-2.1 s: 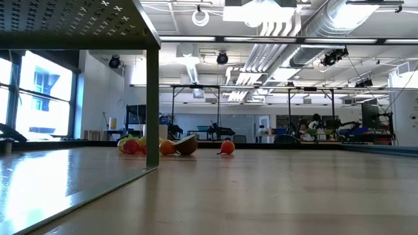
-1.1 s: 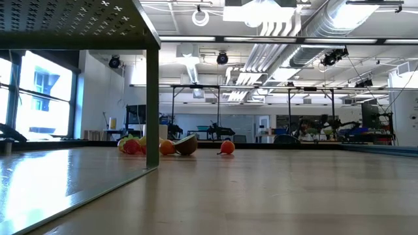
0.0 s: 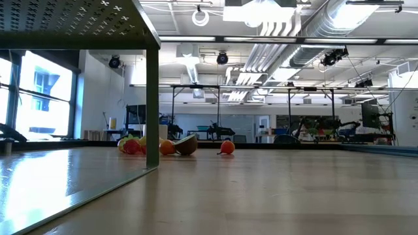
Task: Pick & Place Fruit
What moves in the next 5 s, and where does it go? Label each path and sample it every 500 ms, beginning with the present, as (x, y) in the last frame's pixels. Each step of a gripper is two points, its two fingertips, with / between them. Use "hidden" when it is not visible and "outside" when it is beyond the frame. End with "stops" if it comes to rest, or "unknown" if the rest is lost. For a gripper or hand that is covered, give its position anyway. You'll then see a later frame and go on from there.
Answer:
yellow-orange pear: hidden hidden hidden (200, 106) (271, 157) stops
robot's right gripper: outside outside outside outside outside outside outside outside (239, 28)/(240, 50) (270, 94)/(260, 104) (267, 149)/(257, 146)

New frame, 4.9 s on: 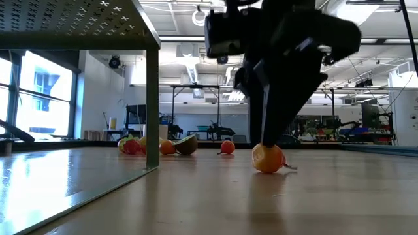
yellow-orange pear: (268, 158) (276, 158) (275, 158) (275, 158) (275, 158) (275, 158) (275, 158) (276, 158) (265, 121) (239, 58) hidden
robot's right gripper: (266, 143)/(256, 141) (266, 160)/(257, 157) (233, 133)/(234, 138) (232, 97)/(254, 114) (261, 124)/(287, 131) (256, 142)/(294, 149) (251, 166)/(288, 171) (262, 168)/(283, 170) (253, 133)/(271, 137) (222, 50)/(236, 61) outside

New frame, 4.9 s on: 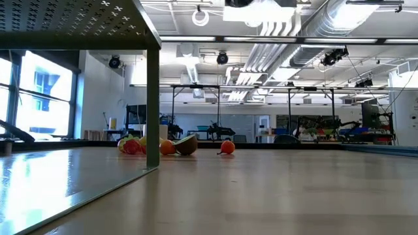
robot's right gripper: outside outside outside outside outside outside outside outside outside outside/(203, 8) (220, 35)/(221, 41)

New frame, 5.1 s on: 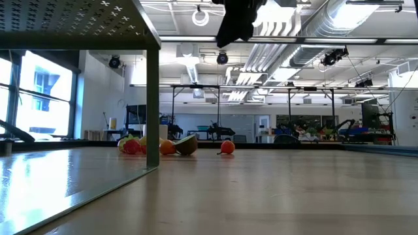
red pear: (227, 148) (227, 148) (227, 148) (227, 148) (227, 148) (227, 148) (227, 147) (227, 147) (227, 143) (223, 117) (210, 57)
robot's right gripper: (220, 39)/(221, 45) (226, 76)/(227, 79) (226, 100)/(225, 103) (226, 133)/(224, 133) (226, 141)/(225, 141) (229, 147)/(228, 147) (228, 150)/(227, 149) (228, 149)/(227, 149) (229, 149)/(228, 149) (224, 128)/(224, 128) (209, 64)/(211, 67)

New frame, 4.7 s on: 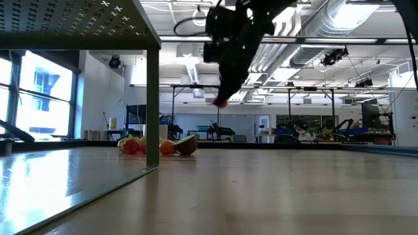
red pear: (221, 101) (203, 28) hidden hidden hidden hidden hidden hidden hidden hidden hidden
robot's right gripper: (220, 107)/(220, 108) (201, 32)/(203, 37) outside outside outside outside outside outside outside outside outside

